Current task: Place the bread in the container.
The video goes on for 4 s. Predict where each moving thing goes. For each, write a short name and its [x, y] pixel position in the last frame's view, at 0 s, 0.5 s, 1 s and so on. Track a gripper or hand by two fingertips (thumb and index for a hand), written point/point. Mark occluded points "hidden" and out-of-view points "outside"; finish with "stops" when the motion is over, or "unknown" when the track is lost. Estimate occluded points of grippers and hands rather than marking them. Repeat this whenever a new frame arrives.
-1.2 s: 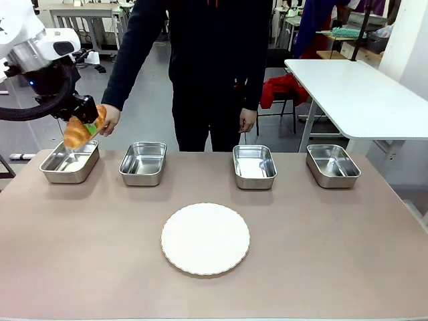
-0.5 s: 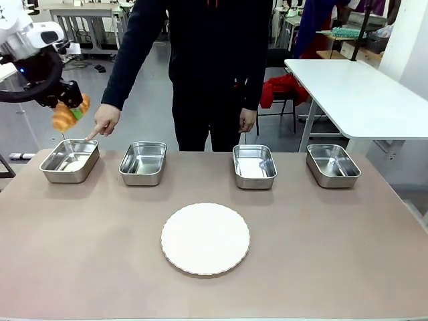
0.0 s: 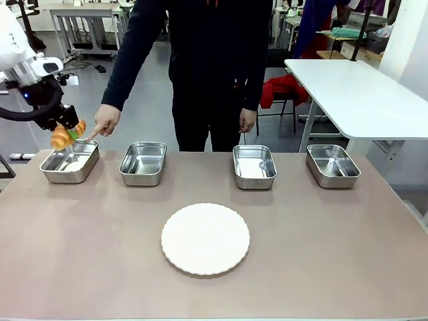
croissant bread: [68, 134] [70, 144] [71, 149] [73, 152] [77, 157] [79, 157] stops
hand on the left: [101, 133]/[86, 140] [101, 133]/[88, 140] [101, 133]/[87, 140] [101, 133]/[87, 140] [109, 133]/[96, 140] [129, 134]/[119, 139] [149, 135]/[143, 139] [168, 132]/[162, 135] [176, 134]/[170, 133]
robot's left gripper: [76, 137]/[66, 138] [79, 148]/[69, 148] [80, 151]/[68, 152] [82, 149]/[60, 149] [83, 148]/[60, 148] [82, 148]/[60, 148] [74, 134]/[49, 134] [62, 156]/[32, 153] [63, 168]/[32, 165]

